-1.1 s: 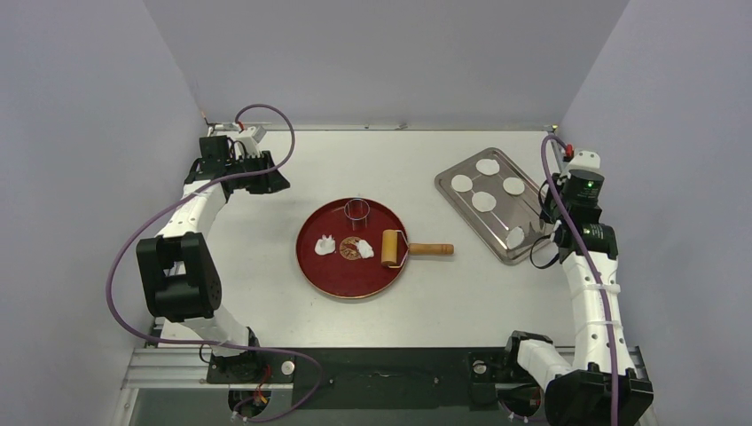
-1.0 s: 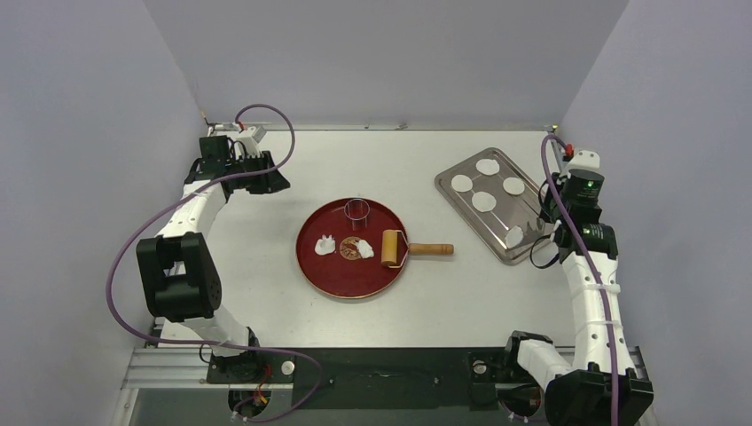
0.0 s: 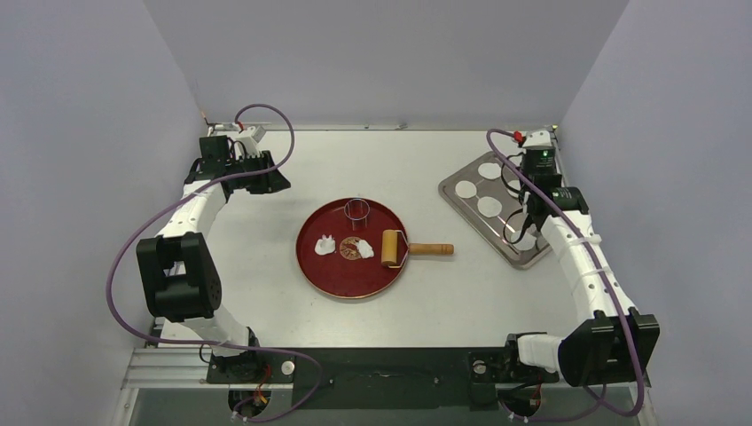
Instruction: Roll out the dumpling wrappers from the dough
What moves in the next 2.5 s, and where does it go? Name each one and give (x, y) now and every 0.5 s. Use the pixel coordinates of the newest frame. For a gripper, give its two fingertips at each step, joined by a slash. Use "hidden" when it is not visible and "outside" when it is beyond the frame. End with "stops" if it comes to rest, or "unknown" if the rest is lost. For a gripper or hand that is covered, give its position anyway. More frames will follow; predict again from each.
metal spatula with wooden handle: hidden hidden (416, 204) (365, 247) (366, 252) (365, 254)
left gripper: (289, 186)/(284, 179) (288, 187)/(283, 180) (285, 190)/(280, 183) (283, 191)/(278, 184) (282, 192)/(277, 185) (273, 193)/(268, 186)
right gripper: (525, 192)/(537, 195) (498, 171)/(507, 178) (424, 191)/(430, 201) (379, 227)/(391, 234) (394, 229)/(414, 233) (437, 205)/(461, 211)

